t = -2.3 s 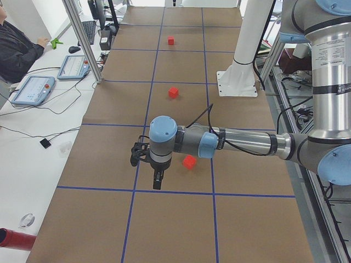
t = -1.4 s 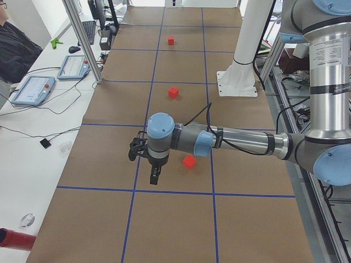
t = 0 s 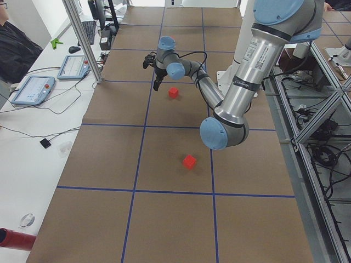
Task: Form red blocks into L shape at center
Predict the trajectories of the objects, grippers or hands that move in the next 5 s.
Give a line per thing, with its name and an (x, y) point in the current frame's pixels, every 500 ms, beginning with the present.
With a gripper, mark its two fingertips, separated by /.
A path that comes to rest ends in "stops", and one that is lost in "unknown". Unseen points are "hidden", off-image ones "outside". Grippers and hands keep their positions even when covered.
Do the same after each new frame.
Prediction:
red cube: (173, 93) (173, 93) (173, 93) (173, 93) (173, 93) (172, 87) (171, 82) (169, 78) (166, 78) (164, 79) (164, 80)
robot's left gripper: (157, 90)/(162, 80) (164, 89)/(169, 80) (166, 92)/(172, 83) (169, 93)/(175, 85) (170, 95)/(176, 86) (172, 96)/(176, 89) (173, 89)/(175, 84) (168, 81)/(170, 76) (165, 80)/(167, 75) (165, 81)/(166, 77) (164, 83)/(165, 79)

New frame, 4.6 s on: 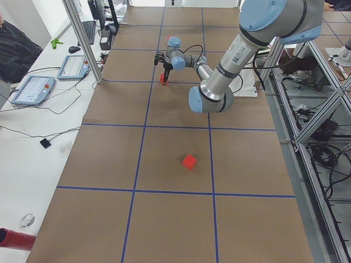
red cube: (171, 41) (171, 41) (171, 41) (171, 41) (171, 41) (171, 41) (171, 41) (171, 40) (171, 40) (171, 51) (172, 65)
robot's left gripper: (164, 82)/(166, 77) (164, 83)/(165, 79) (163, 83)/(164, 74) (148, 82)/(150, 72) (133, 101)/(135, 90) (130, 108)/(132, 96) (130, 108)/(132, 97) (130, 108)/(133, 97) (130, 110)/(133, 99) (129, 121)/(133, 109) (134, 141)/(138, 127)
robot's right gripper: (173, 5)/(173, 1) (173, 5)/(173, 1) (173, 5)/(172, 1) (171, 9)/(169, 5) (170, 28)/(167, 23) (170, 37)/(167, 33) (171, 40)/(168, 36) (173, 42)/(170, 37) (173, 40)/(171, 37) (169, 41)/(168, 37) (174, 62)/(173, 59)

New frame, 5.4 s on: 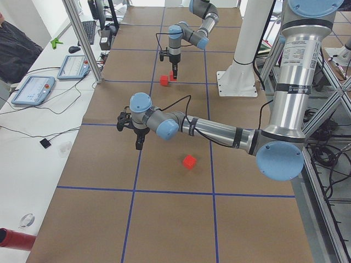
robot's left gripper: (140, 148)/(144, 132) (141, 147)/(145, 132) (141, 147)/(145, 132) (141, 147)/(145, 132) (140, 147)/(144, 132) (140, 146)/(144, 131) (141, 146)/(144, 131) (157, 154)/(159, 138) (178, 168)/(178, 150) (186, 168)/(180, 152) (187, 166)/(177, 153)
robot's right gripper: (175, 79)/(174, 74) (174, 81)/(174, 77) (173, 82)/(173, 77) (172, 82)/(172, 77) (171, 82)/(172, 77) (171, 82)/(171, 76) (170, 82)/(170, 74) (163, 75)/(164, 68) (155, 63)/(157, 57) (153, 60)/(155, 54) (153, 59)/(154, 53)

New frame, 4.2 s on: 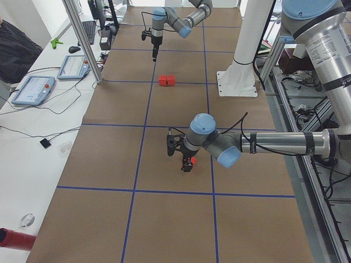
red cube: (189, 162) (189, 162) (189, 162) (189, 162) (189, 162) (190, 162) (190, 163) (184, 153) (171, 133) (158, 113) (151, 100)
robot's left gripper: (183, 169)/(181, 152) (187, 167)/(179, 152) (187, 166)/(178, 153) (191, 169)/(181, 157) (192, 167)/(182, 156) (191, 168)/(182, 156) (191, 169)/(183, 160) (189, 165)/(184, 158) (171, 140)/(165, 135) (159, 115)/(153, 112) (153, 100)/(146, 98)
robot's right gripper: (154, 61)/(156, 55) (153, 60)/(155, 53) (152, 58)/(154, 52) (152, 58)/(153, 52) (151, 57)/(153, 51) (152, 56)/(153, 50) (152, 55)/(153, 49) (152, 53)/(154, 47) (153, 48)/(154, 42) (155, 44)/(155, 38) (157, 43)/(156, 36)

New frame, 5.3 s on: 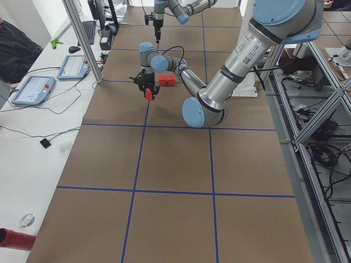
red cube: (150, 95) (153, 88) (156, 86) (159, 86) (160, 85) stops
robot's left gripper: (157, 95)/(150, 94) (160, 89)/(152, 88) (159, 91)/(152, 90) (164, 88)/(157, 88) (165, 88)/(158, 88) (165, 87)/(158, 88) (165, 87)/(159, 88) (166, 87)/(159, 88) (168, 84)/(157, 85) (161, 83)/(149, 83) (151, 100)/(139, 96)
robot's right gripper: (159, 43)/(157, 37) (159, 43)/(158, 37) (160, 43)/(158, 37) (160, 42)/(158, 36) (160, 42)/(158, 36) (160, 42)/(158, 36) (160, 42)/(158, 36) (159, 42)/(158, 36) (159, 42)/(158, 36) (158, 41)/(157, 35) (155, 36)/(154, 30)

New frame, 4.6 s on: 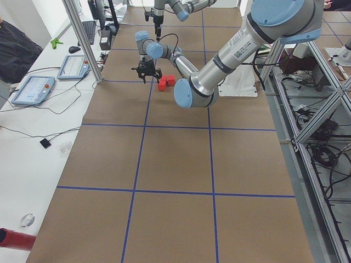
robot's left gripper: (159, 84)/(146, 84) (149, 105)/(137, 100) (137, 132)/(130, 122) (131, 155)/(131, 140) (137, 181)/(142, 163) (144, 189)/(148, 170) (146, 190)/(150, 171) (147, 190)/(150, 172) (148, 189)/(151, 170) (148, 185)/(151, 166) (146, 182)/(151, 163)
robot's right gripper: (158, 40)/(156, 34) (155, 36)/(154, 30) (155, 33)/(155, 27) (154, 24)/(153, 18) (157, 18)/(156, 13) (160, 13)/(160, 9) (165, 9)/(165, 5) (168, 5)/(169, 1) (169, 5)/(171, 1) stops

